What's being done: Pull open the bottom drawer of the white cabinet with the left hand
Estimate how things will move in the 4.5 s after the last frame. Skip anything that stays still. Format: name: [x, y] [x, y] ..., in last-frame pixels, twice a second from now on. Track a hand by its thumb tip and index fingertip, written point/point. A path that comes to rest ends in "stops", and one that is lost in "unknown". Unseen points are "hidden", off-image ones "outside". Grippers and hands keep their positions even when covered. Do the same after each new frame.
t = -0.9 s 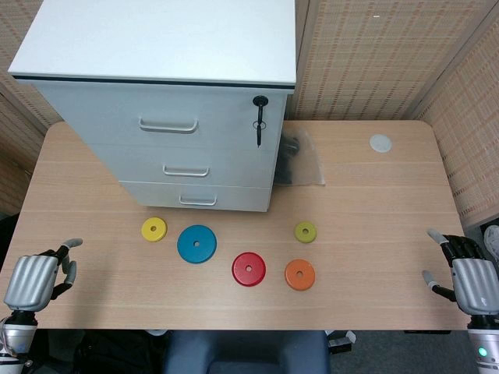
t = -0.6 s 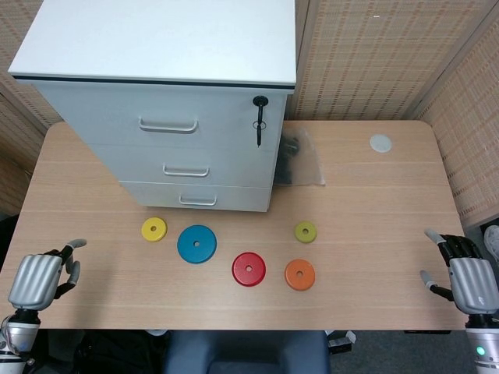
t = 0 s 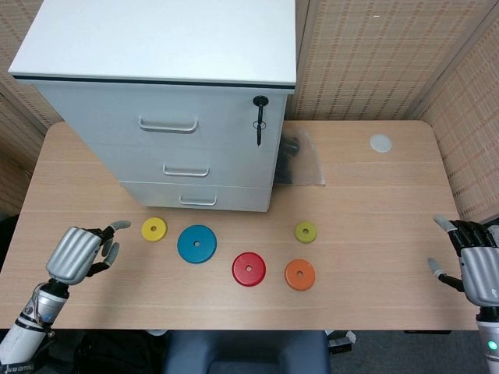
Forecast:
white cabinet bottom drawer: [196, 196] [196, 196] [196, 196] [196, 197] [196, 202] [194, 210] [192, 217] [191, 221] stops
left robot hand: [117, 244]/[129, 224] [168, 232]/[186, 207] [184, 222]/[196, 200] [183, 223]/[199, 202] [181, 231]/[198, 211] [175, 246]/[194, 228] [172, 261]/[191, 243] [168, 268]/[187, 250] [133, 266]/[147, 252] [100, 263]/[110, 252]

